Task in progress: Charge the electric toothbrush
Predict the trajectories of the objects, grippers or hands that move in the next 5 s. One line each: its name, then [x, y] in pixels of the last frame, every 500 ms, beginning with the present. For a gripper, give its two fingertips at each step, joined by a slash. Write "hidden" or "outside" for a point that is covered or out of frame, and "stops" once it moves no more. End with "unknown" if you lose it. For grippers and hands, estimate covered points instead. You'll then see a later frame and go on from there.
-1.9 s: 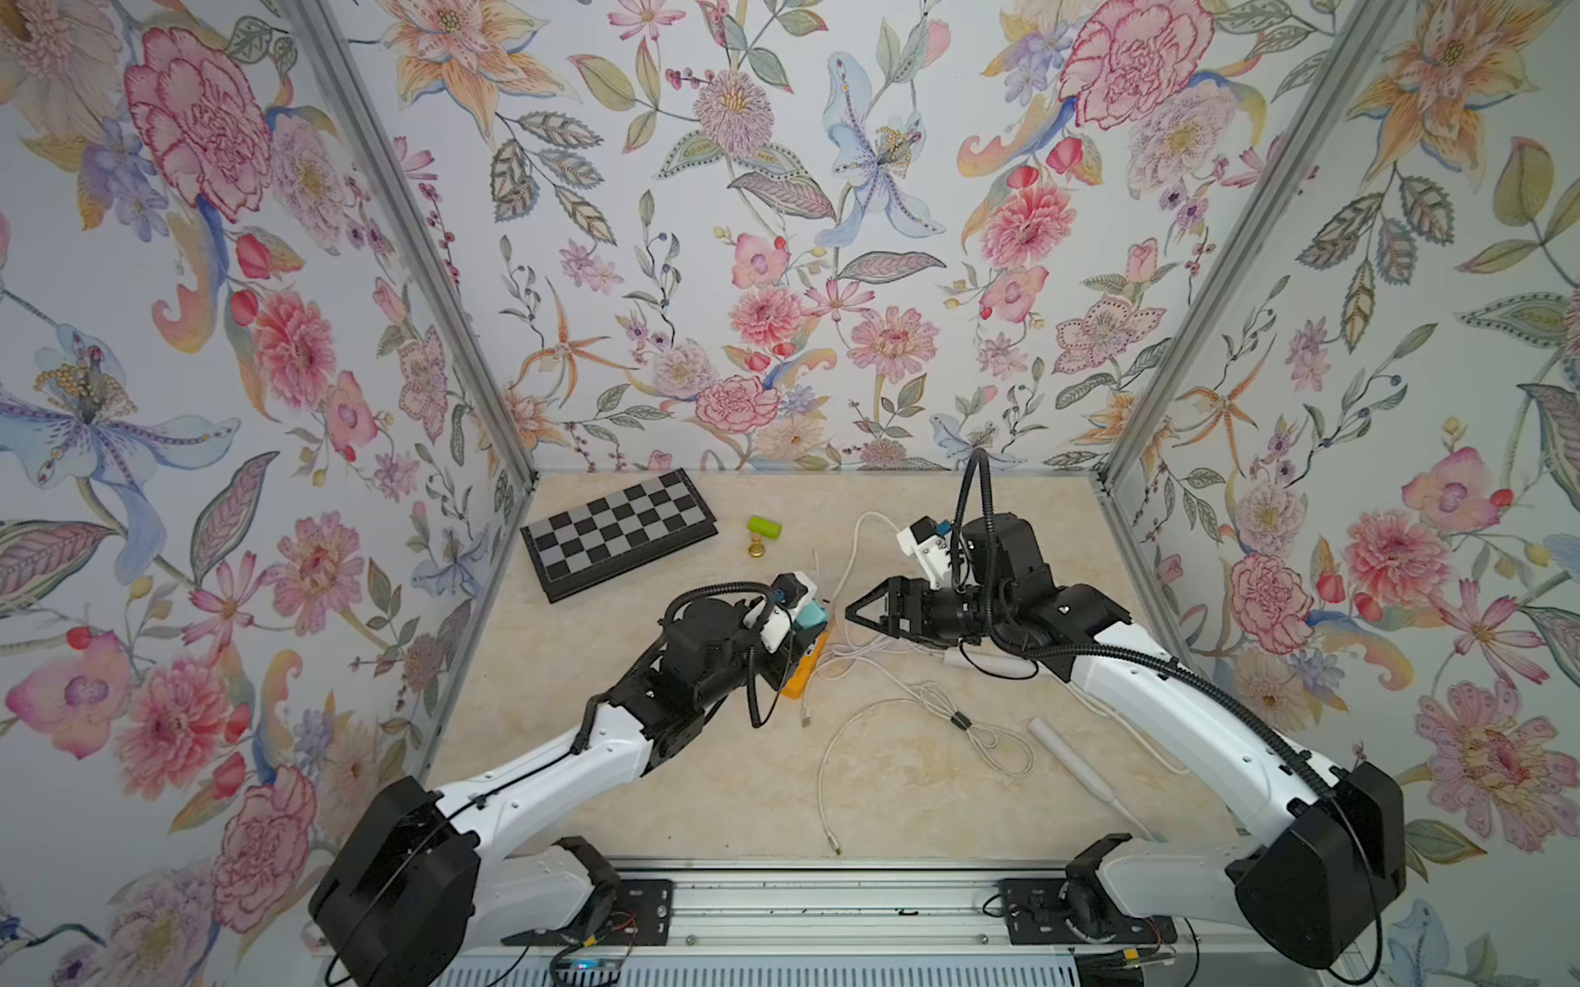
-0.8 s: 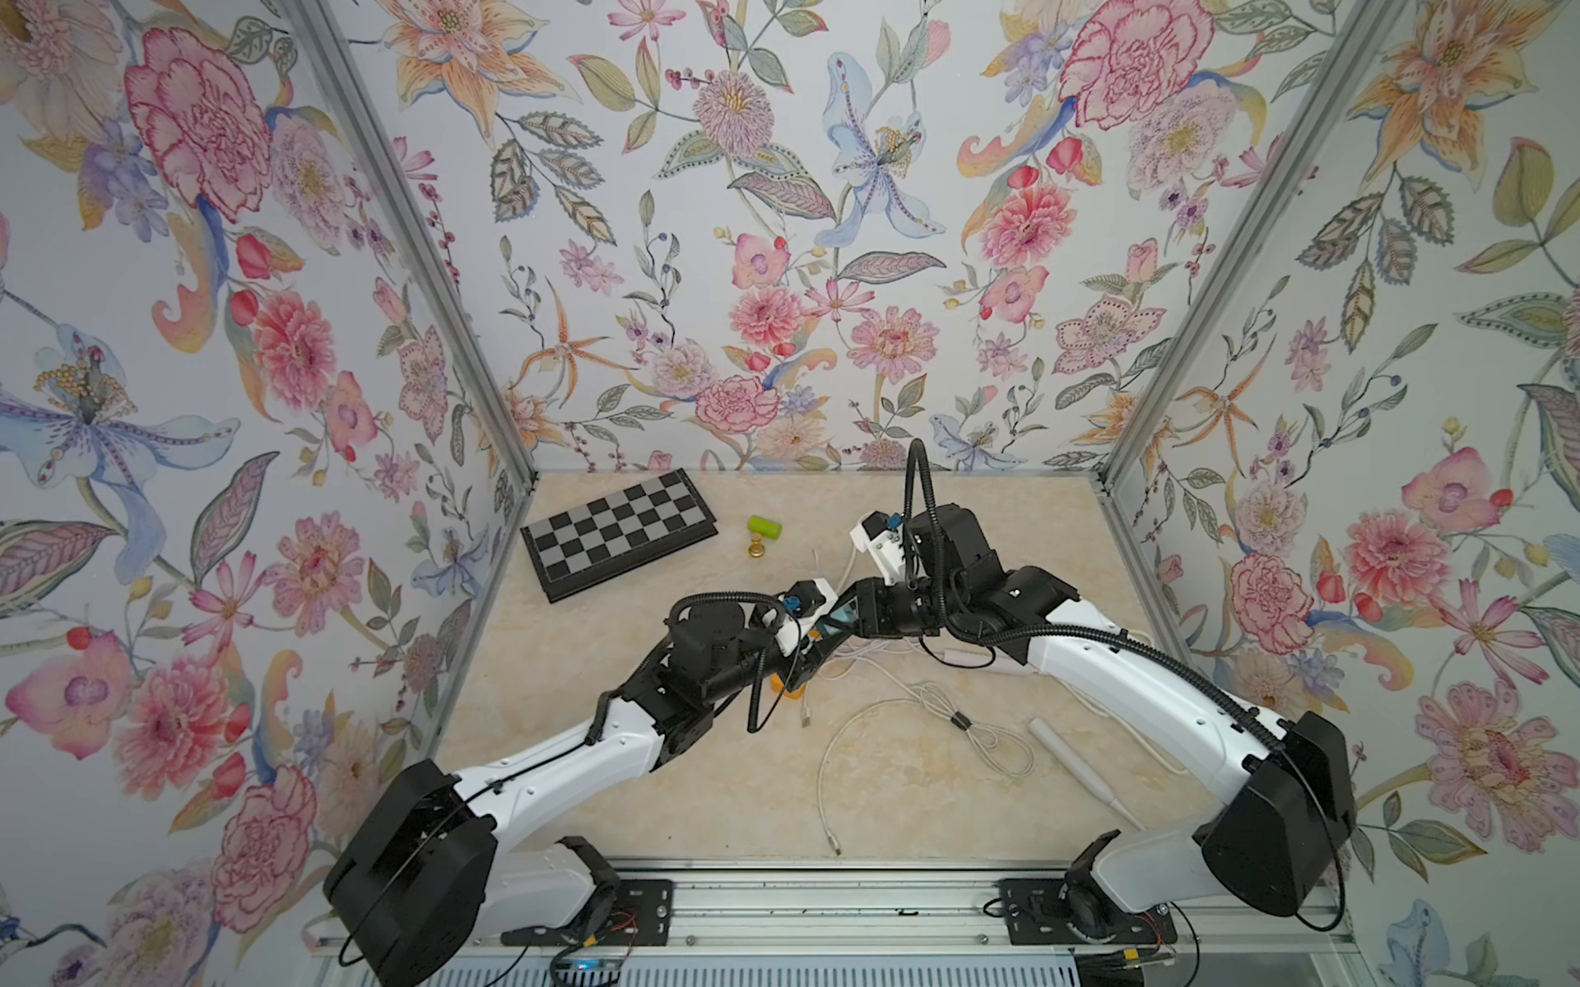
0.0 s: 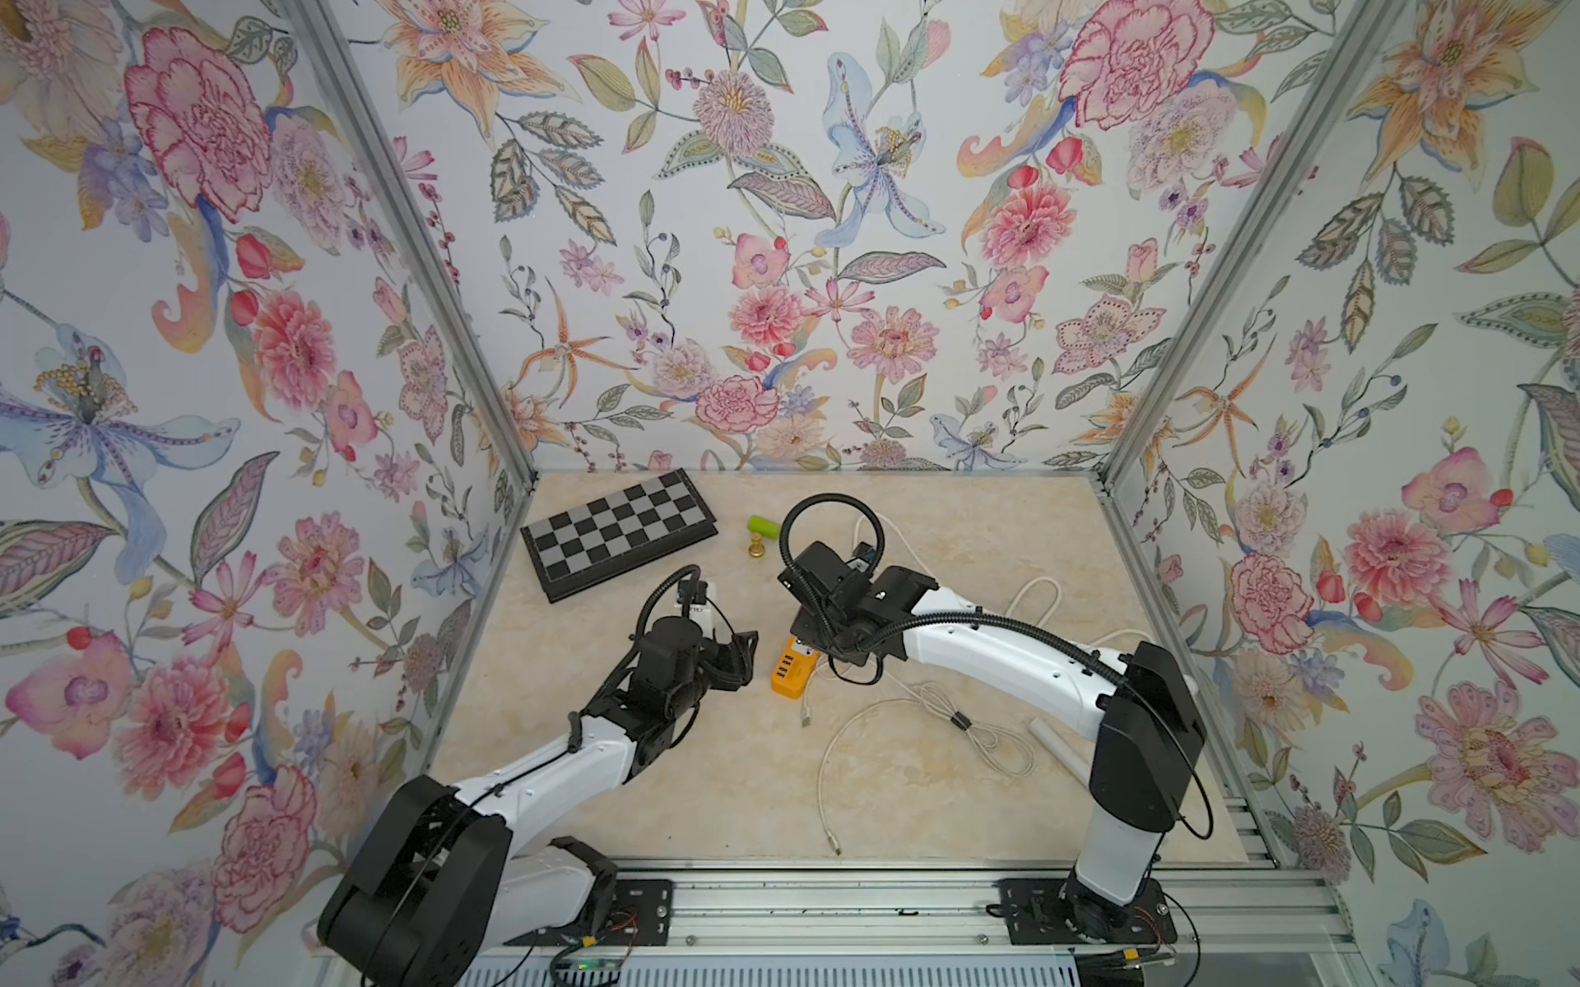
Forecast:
robot's left gripper: [716, 633]/[756, 635] [697, 649]/[735, 647] [690, 653]/[730, 651] [687, 653]/[728, 650] [685, 657]/[727, 655] [685, 657]/[727, 655] [685, 658]/[727, 654] [688, 649]/[732, 647] [726, 655]/[769, 661] [742, 668]/[784, 677] [742, 661]/[784, 669]
robot's right gripper: [811, 624]/[828, 633] [811, 627]/[826, 635] [813, 633]/[827, 641] [810, 631]/[824, 639] [803, 632]/[818, 640] [803, 638]/[818, 645] [798, 637]/[818, 644] [800, 646]/[858, 662] [881, 697]/[932, 703] [841, 724]/[881, 725] [864, 690]/[896, 698]

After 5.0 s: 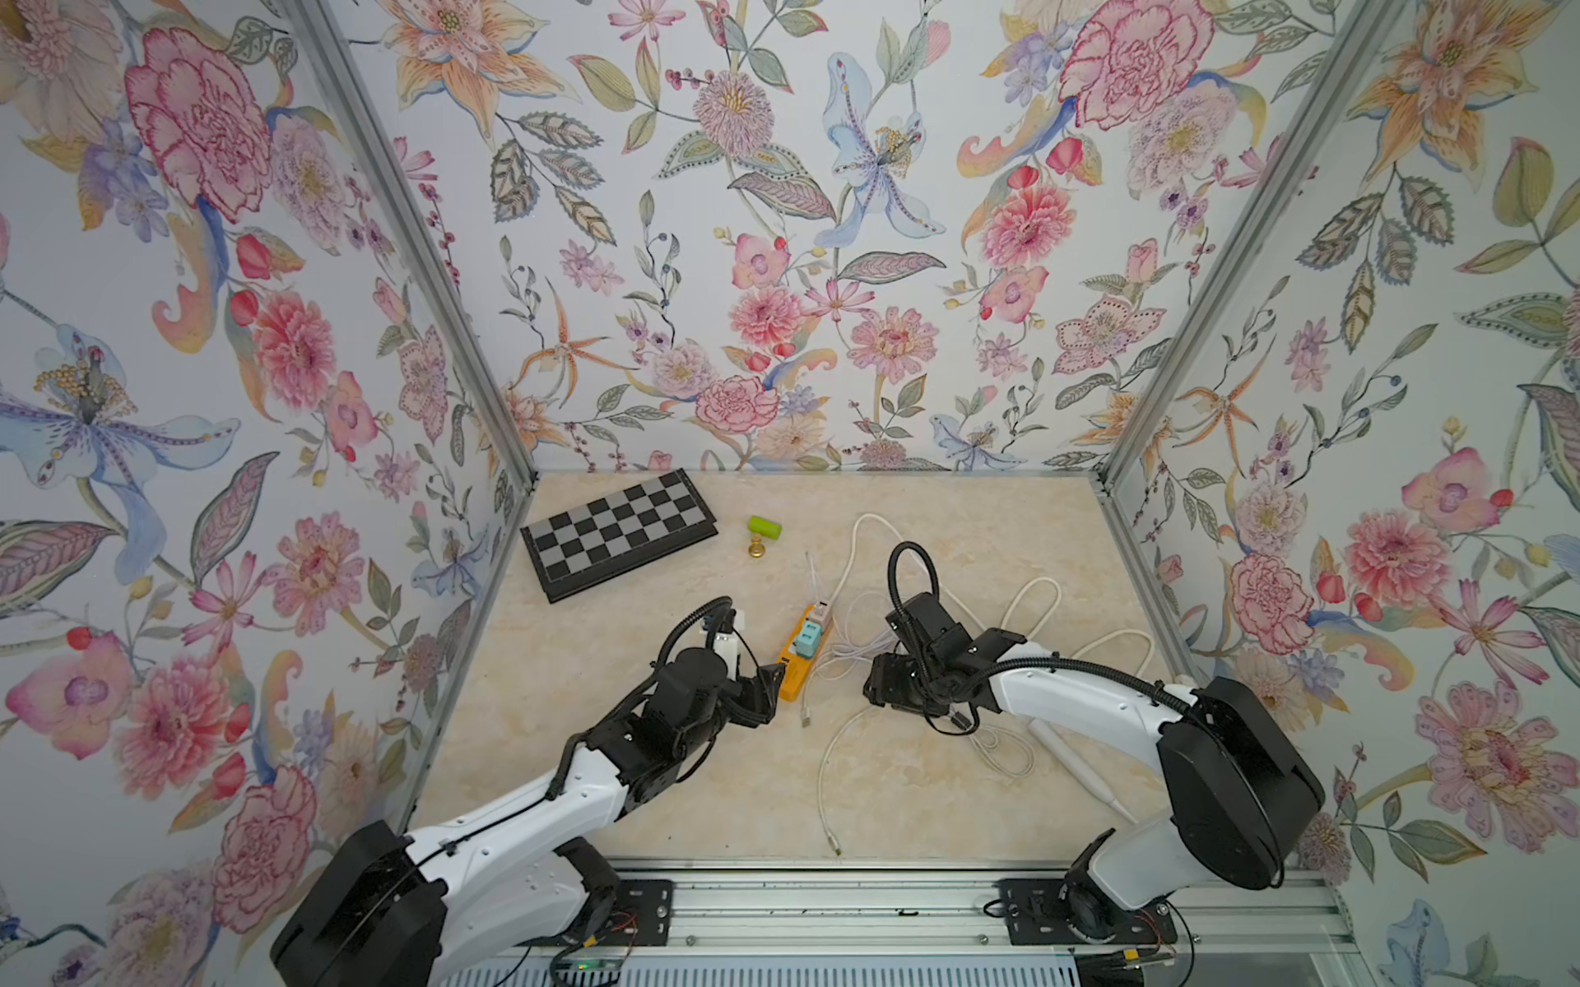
white charging cable: [928, 735] [928, 735] [923, 737] [911, 703] [902, 638] [899, 623] [899, 628] [894, 639] [896, 640] [890, 645] [884, 647]
robot's left gripper: [742, 661]/[784, 669] [738, 656]/[781, 663] [732, 651]/[776, 659] [730, 620]/[777, 633] [744, 610]/[785, 625] [773, 603]/[808, 624] [793, 596]/[816, 613] [806, 592]/[820, 604] stops
robot's right gripper: [864, 690]/[896, 698] [869, 677]/[896, 673] [876, 682]/[880, 681] [878, 643]/[878, 643] [916, 585]/[916, 584] [905, 580]/[906, 580] [904, 578]/[905, 578] [907, 580]/[908, 579] [910, 579]/[911, 578] [897, 589]/[913, 582] [847, 581]/[871, 580]

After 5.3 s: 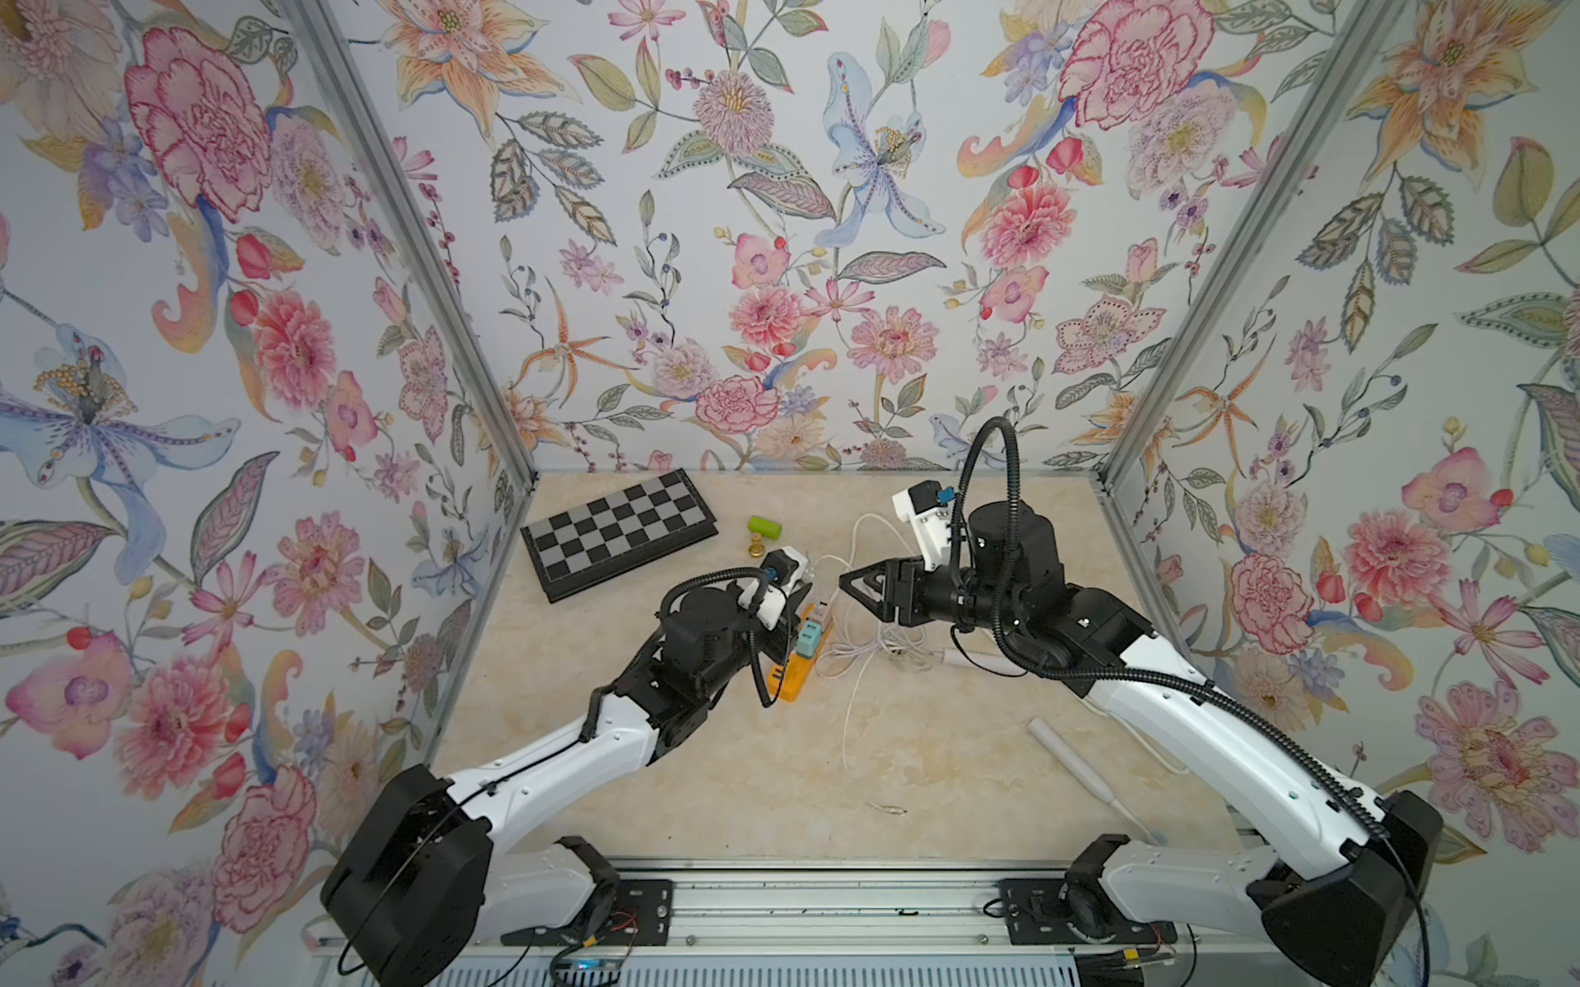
white charging cable: [884, 649] [891, 648] [898, 647] [904, 648] [905, 655] [906, 661] [906, 667] [906, 673] [906, 674] [908, 664] [908, 660]
robot's left gripper: [804, 581]/[811, 587] [804, 577]/[812, 582] [814, 583]/[821, 589] [814, 582]/[821, 588] [749, 600]/[795, 625] [715, 626]/[777, 646] stops
robot's right gripper: [841, 580]/[864, 577] [805, 594]/[825, 595] [810, 570]/[822, 569] [816, 566]/[818, 565] [813, 590]/[814, 589] [805, 609]/[807, 608] [801, 617]/[802, 616] stops

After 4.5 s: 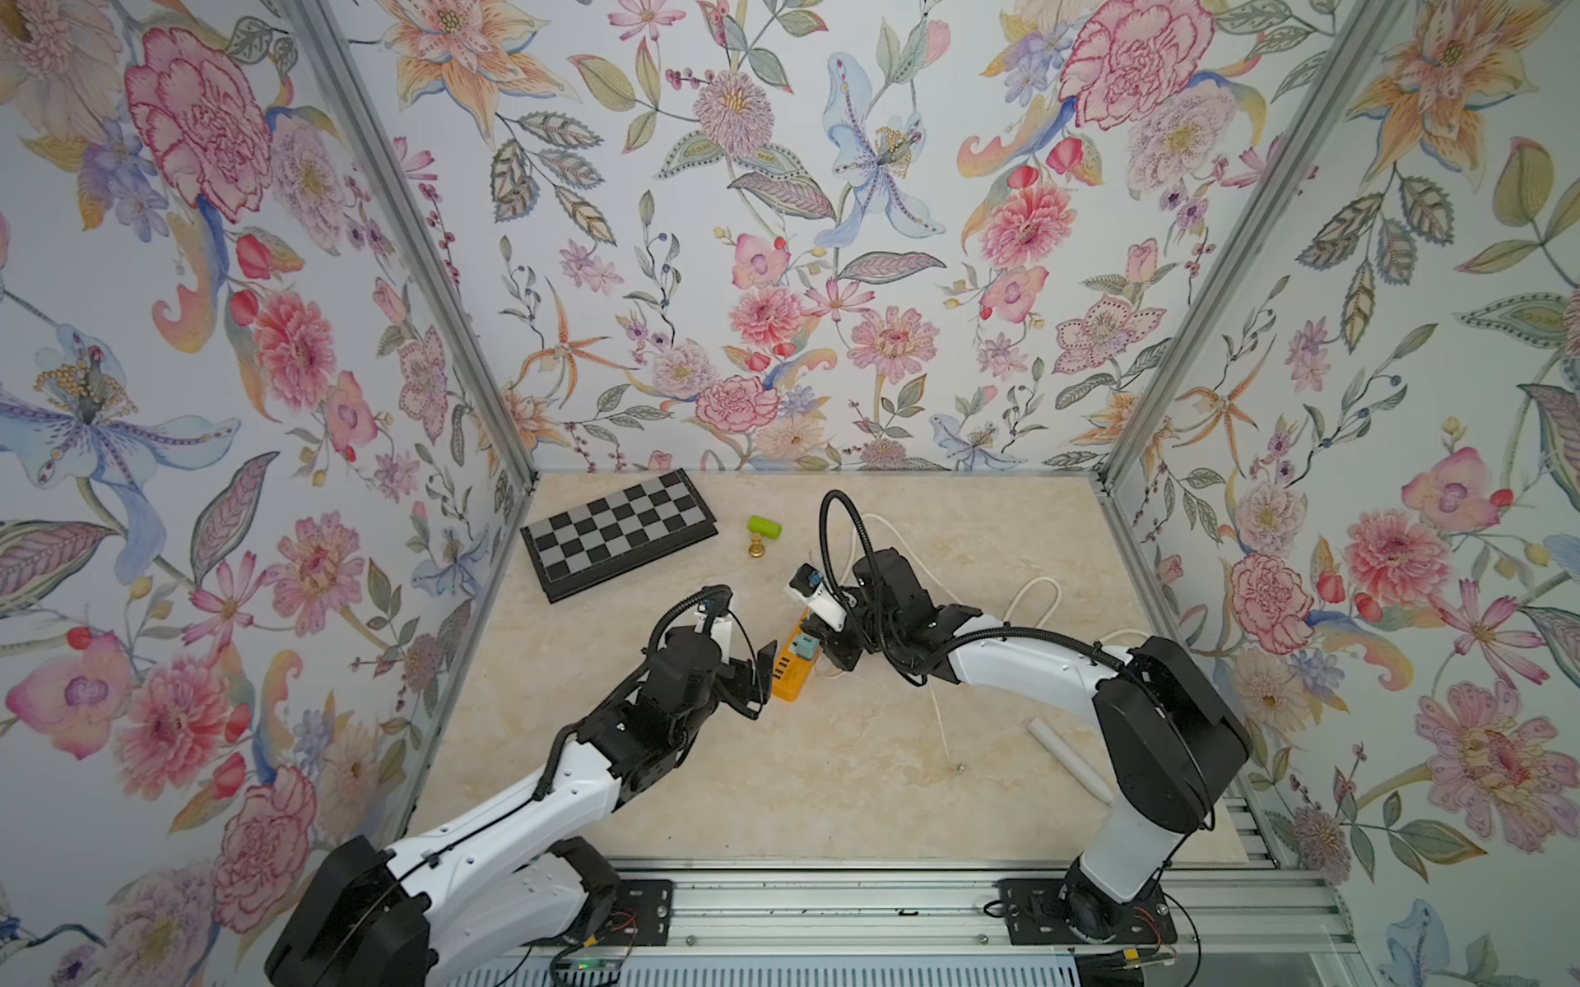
white charging cable: [908, 664] [908, 660] [907, 653] [916, 647] [913, 646] [910, 646] [908, 646] [933, 627] [933, 624] [925, 628] [919, 632]
robot's left gripper: [713, 629]/[775, 645] [710, 627]/[772, 642] [706, 627]/[768, 640] [707, 601]/[762, 621] [780, 580]/[813, 610] [812, 575]/[826, 590] [820, 587]/[822, 589] [819, 581]/[821, 583] [832, 596]/[834, 599] [839, 599]/[841, 602] [830, 588]/[843, 605]
robot's right gripper: [803, 628]/[804, 627] [804, 627]/[805, 625] [803, 597]/[805, 596] [834, 587]/[836, 587] [833, 575]/[834, 576] [831, 580]/[832, 582] [824, 572]/[835, 582] [847, 578]/[854, 582] [840, 581]/[842, 576] [834, 575]/[834, 571] [824, 571]/[824, 570]

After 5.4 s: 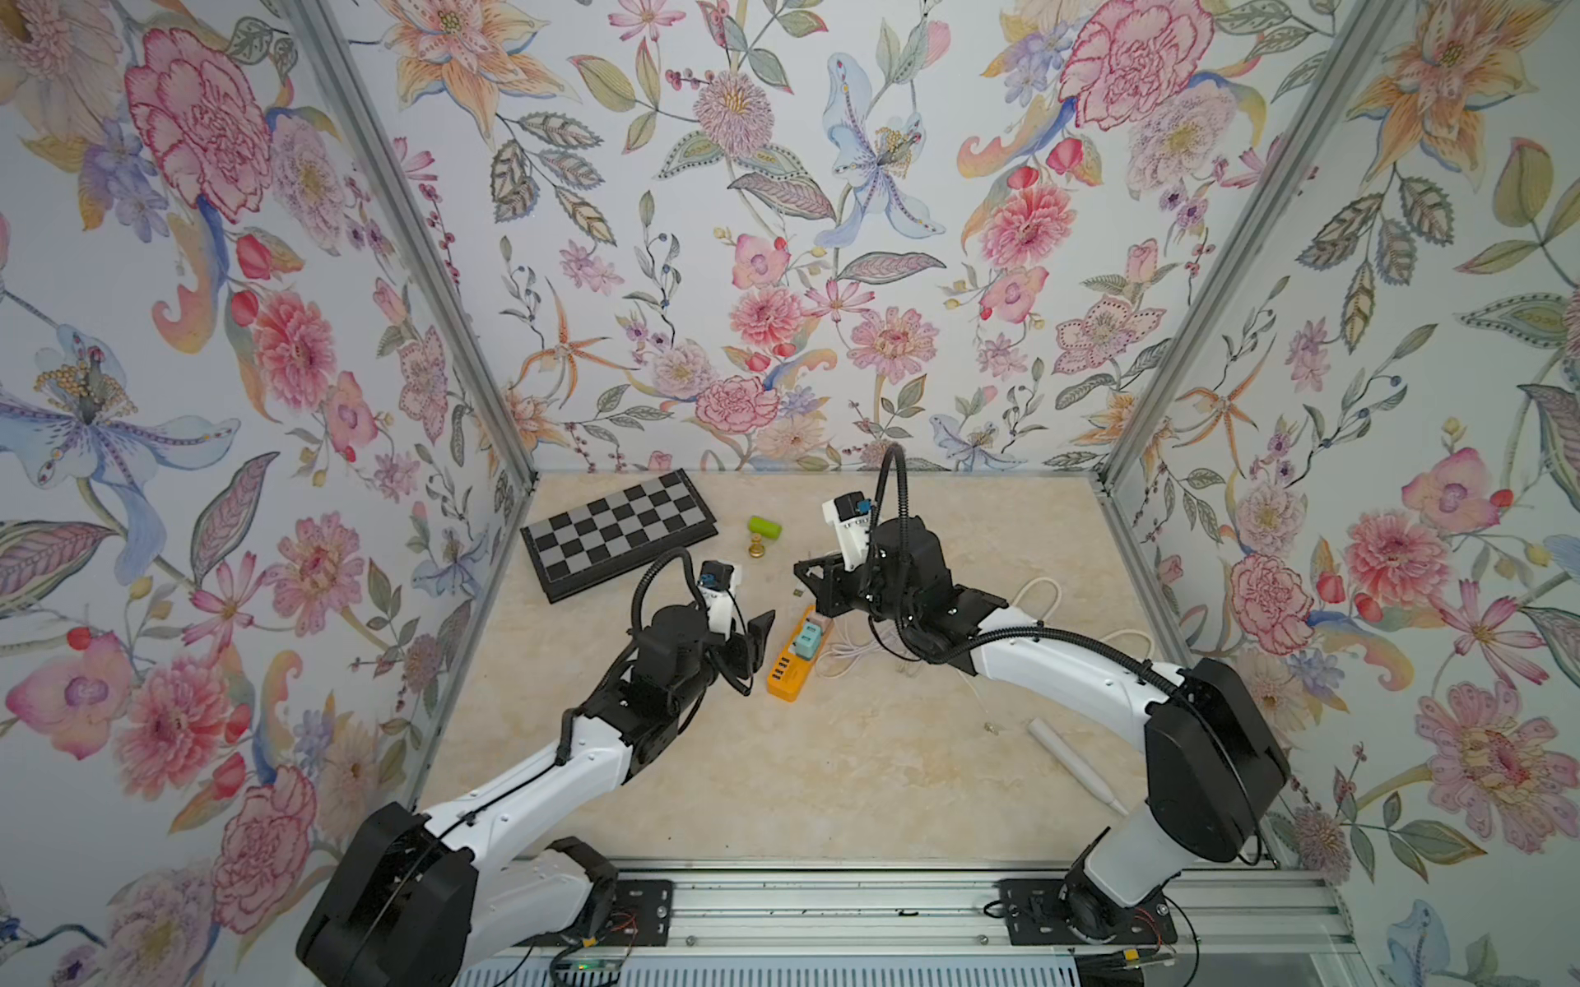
white charging cable: [908, 637] [886, 706] stops
robot's left gripper: [736, 600]/[774, 613] [706, 613]/[748, 623] stops
robot's right gripper: [797, 566]/[799, 566] [798, 607]/[801, 606] [802, 609]/[805, 608] [803, 614]/[806, 614] [803, 613]/[806, 613] [800, 618]/[803, 617] [798, 620]/[801, 619] [799, 627]/[802, 626] [800, 624]/[803, 624] [789, 637]/[810, 631] [782, 675]/[808, 665]

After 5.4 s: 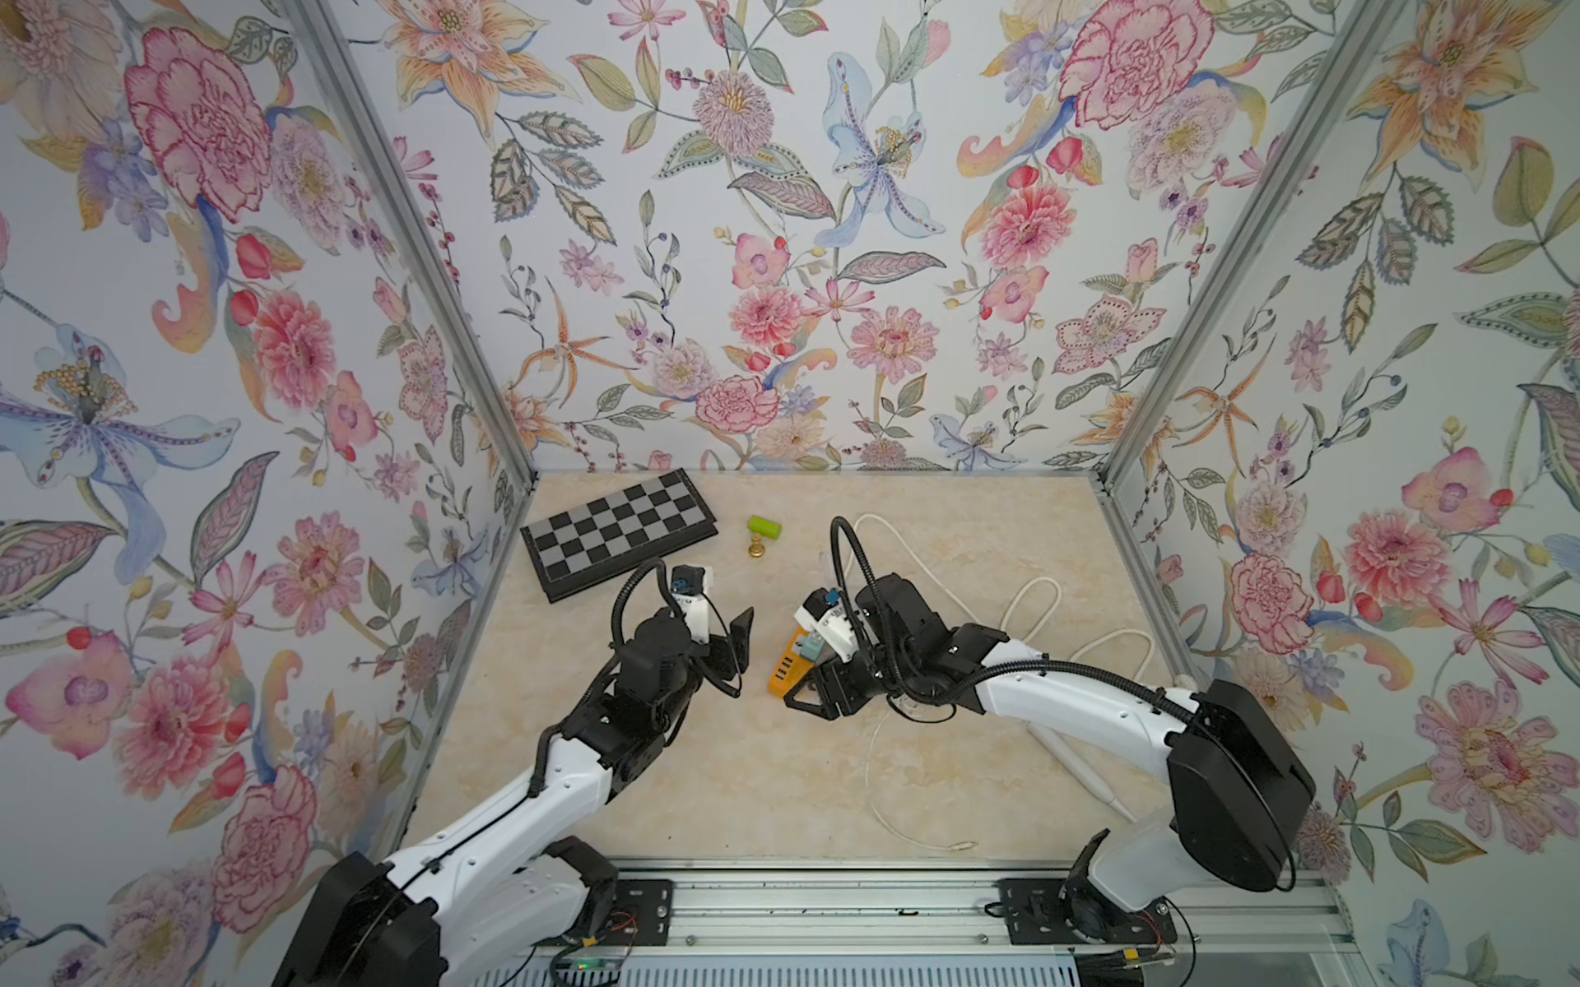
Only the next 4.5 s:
robot's left gripper: [704, 603]/[751, 612] [709, 595]/[757, 605] [781, 634]/[823, 665] [896, 716]/[913, 756] [929, 809]/[935, 849] [926, 822]/[930, 853] [925, 821]/[927, 833] [909, 785]/[909, 786] [903, 668]/[903, 669] [916, 654]/[917, 655]
robot's right gripper: [786, 701]/[807, 686] [782, 729]/[797, 713] [912, 633]/[939, 640] [968, 654]/[996, 673] [978, 661]/[1007, 680] [986, 661]/[1014, 681] [989, 660]/[1018, 680] [991, 659]/[1019, 680] [948, 640]/[966, 656] [923, 635]/[930, 645]

